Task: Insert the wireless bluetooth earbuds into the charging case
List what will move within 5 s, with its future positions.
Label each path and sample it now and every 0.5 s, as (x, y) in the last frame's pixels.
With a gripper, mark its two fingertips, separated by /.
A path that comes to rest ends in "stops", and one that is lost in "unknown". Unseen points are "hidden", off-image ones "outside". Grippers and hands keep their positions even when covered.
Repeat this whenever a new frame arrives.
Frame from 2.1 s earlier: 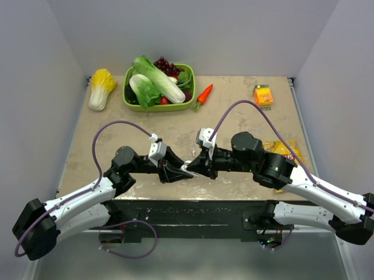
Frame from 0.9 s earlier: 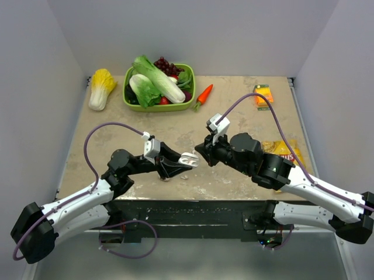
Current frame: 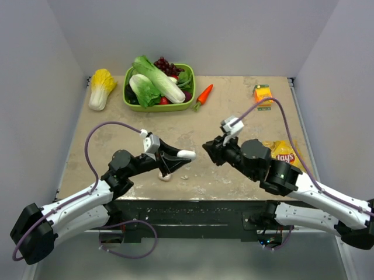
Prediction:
white charging case: (186, 155) (181, 131) (172, 134) (167, 136) stops
beige charging case: (165, 175) (165, 175) (165, 175) (165, 175) (165, 175) (165, 175) hidden hidden hidden hidden (183, 149)
robot's left gripper: (188, 153)/(190, 158) (181, 133)/(185, 134) (169, 136)/(173, 135) (159, 137)/(170, 133) (142, 139)/(159, 135) (155, 171)/(174, 171) (154, 174)/(172, 176) (157, 172)/(173, 176) (159, 174)/(172, 178) (160, 174)/(171, 177) (175, 150)/(185, 155)
robot's right gripper: (203, 144)/(206, 142) (204, 156)/(211, 153) (198, 158)/(206, 154) (198, 158)/(206, 154) (197, 159)/(205, 155) (194, 164)/(202, 159) (196, 163)/(205, 158) (198, 163)/(207, 159) (198, 163)/(207, 159) (199, 164)/(207, 159) (197, 149)/(208, 144)

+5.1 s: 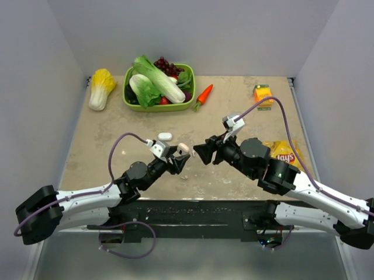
beige charging case: (183, 149) (188, 145) (187, 145) (187, 145) (187, 146) (187, 146) (186, 147) (185, 147) (185, 147) (189, 144) (192, 144)
robot's left gripper: (180, 146)/(189, 154) (186, 142)/(195, 153) (186, 142)/(195, 153) (185, 141)/(194, 153) (184, 142)/(193, 153) (182, 141)/(192, 153) (182, 141)/(191, 153) (181, 141)/(191, 152) (181, 142)/(190, 153) (181, 140)/(193, 155) (180, 138)/(195, 155)
robot's right gripper: (194, 146)/(205, 140) (188, 150)/(201, 142) (187, 149)/(199, 141) (188, 147)/(201, 140) (190, 145)/(203, 138) (195, 141)/(208, 135) (192, 137)/(203, 132) (185, 141)/(193, 137) (188, 142)/(191, 140) (191, 142)/(193, 141) (198, 136)/(200, 135)

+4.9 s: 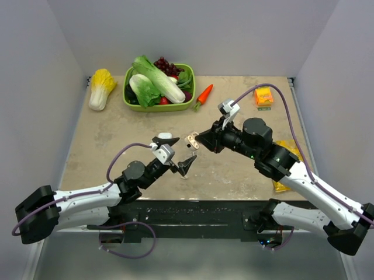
beige charging case: (192, 142) (191, 153) (192, 157) (191, 157) (191, 157) (191, 157) (191, 156) (180, 155) (168, 155) (162, 152) (161, 152)
robot's left gripper: (179, 138)/(196, 154) (193, 148)/(197, 169) (198, 159)/(197, 172) (198, 156)/(197, 174) (196, 154)/(196, 170) (197, 157)/(197, 166) (197, 158)/(197, 165) (188, 157)/(189, 163) (174, 155)/(176, 160) (167, 152)/(170, 156) (166, 151)/(169, 156)
robot's right gripper: (197, 136)/(198, 135) (195, 146)/(196, 144) (194, 150)/(195, 148) (194, 150)/(195, 148) (194, 151)/(195, 149) (193, 151)/(194, 149) (193, 151)/(194, 149) (199, 136)/(211, 126) (199, 153)/(207, 150) (192, 161)/(200, 158) (187, 151)/(195, 148)

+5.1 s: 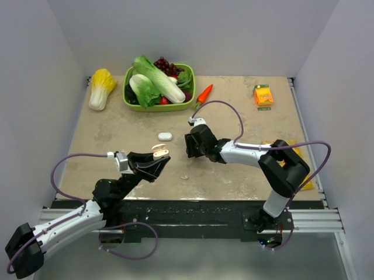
beige charging case: (161, 152) (161, 152) (162, 153) (162, 153) (163, 153) (163, 153) (165, 150) (171, 137) (190, 128) (194, 126) (197, 126)
beige earbud: hidden hidden hidden hidden hidden hidden hidden (202, 120) (203, 119) (196, 121) (193, 123)
robot's left gripper: (166, 151)/(169, 156) (167, 152)/(170, 157) (168, 153)/(171, 157) (168, 154)/(171, 158) (168, 154)/(171, 158) (169, 154)/(172, 158) (169, 152)/(172, 156) (175, 134)/(179, 139) (195, 127)/(198, 133) (201, 125)/(204, 130) (203, 125)/(206, 131)
robot's right gripper: (187, 151)/(195, 149) (188, 152)/(196, 149) (189, 152)/(195, 149) (189, 151)/(195, 149) (190, 152)/(196, 150) (193, 152)/(195, 151) (192, 138)/(194, 137) (203, 119)/(205, 118) (202, 120)/(204, 118) (194, 122)/(196, 120) (192, 123)/(193, 121)

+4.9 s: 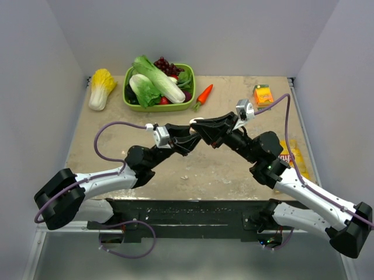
robot's right gripper: (192, 123)/(193, 121) (192, 123)/(193, 121) (192, 121)/(194, 119) (194, 119)/(195, 117) (194, 118)/(196, 116) (192, 121)/(197, 116) (192, 122)/(199, 115) (192, 122)/(200, 114) (192, 123)/(200, 114) (192, 121)/(200, 112) (197, 118)/(206, 109)

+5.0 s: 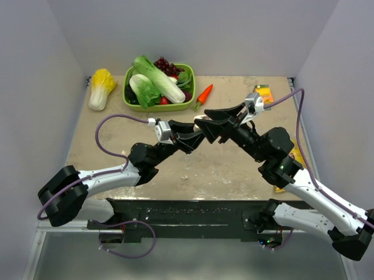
beige charging case: (201, 123) (202, 124) (202, 125) (202, 125) (201, 125) (202, 125) (202, 125) (200, 125) (198, 124) (196, 119) (195, 117)
beige earbud: hidden (199, 122) (199, 122) (199, 123) (198, 123) (199, 123) (199, 123) (197, 124) (194, 124) (192, 119) hidden
robot's left gripper: (207, 124)/(210, 129) (207, 125)/(211, 131) (208, 126)/(211, 132) (208, 126)/(211, 132) (208, 126)/(211, 132) (207, 126)/(210, 131) (207, 126)/(210, 131) (207, 126)/(210, 131) (205, 125)/(208, 130) (201, 118)/(205, 123) (200, 116)/(205, 122)
robot's right gripper: (196, 119)/(205, 110) (208, 109)/(219, 104) (205, 115)/(217, 109) (204, 116)/(215, 110) (202, 117)/(214, 111) (204, 117)/(216, 110) (203, 118)/(215, 111) (199, 120)/(211, 112) (199, 117)/(213, 108) (193, 118)/(208, 111) (189, 116)/(205, 109)

